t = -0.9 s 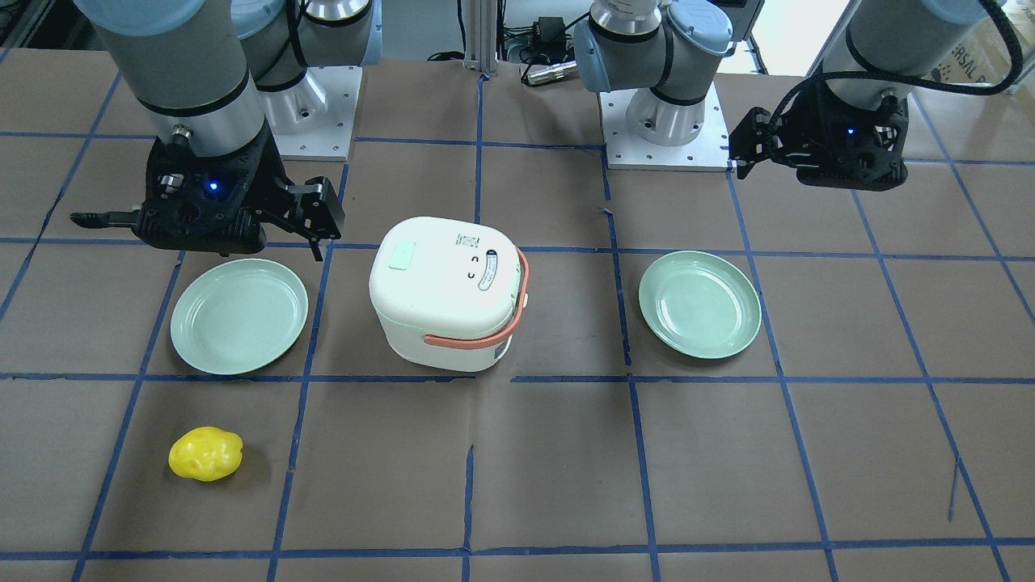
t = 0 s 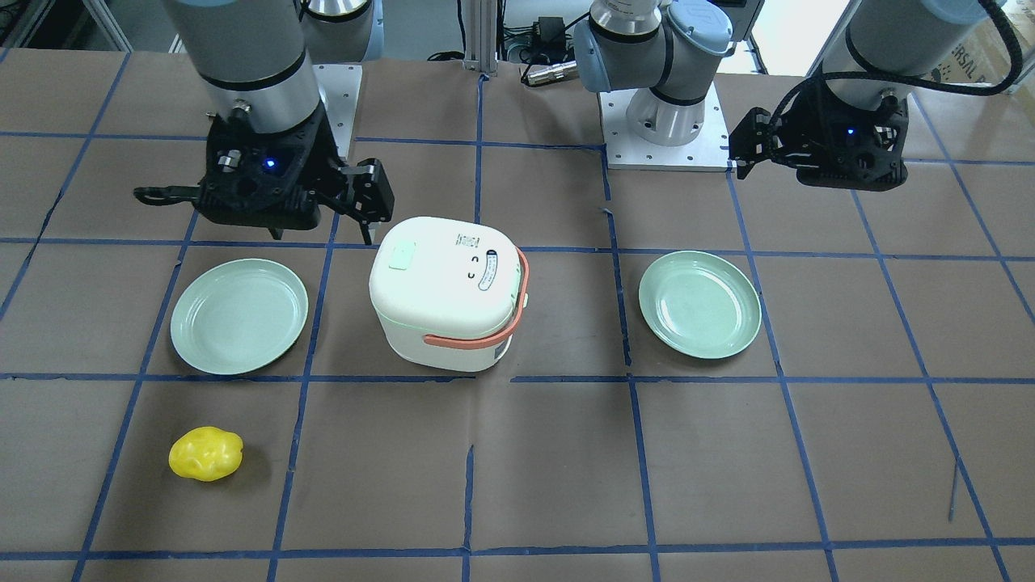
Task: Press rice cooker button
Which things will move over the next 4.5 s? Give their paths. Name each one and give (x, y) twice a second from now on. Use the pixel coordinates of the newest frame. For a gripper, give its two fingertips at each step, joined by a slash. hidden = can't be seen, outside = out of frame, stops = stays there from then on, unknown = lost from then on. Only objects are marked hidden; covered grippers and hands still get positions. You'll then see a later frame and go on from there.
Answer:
left gripper: (277, 239)/(367, 244) (317, 240)/(380, 243) (358, 240)/(392, 242) (393, 242)/(403, 242) (393, 250)/(403, 251) (393, 258)/(403, 259) (390, 258)/(404, 261) (372, 244)/(404, 249) (315, 254)/(387, 262) (283, 260)/(377, 270)

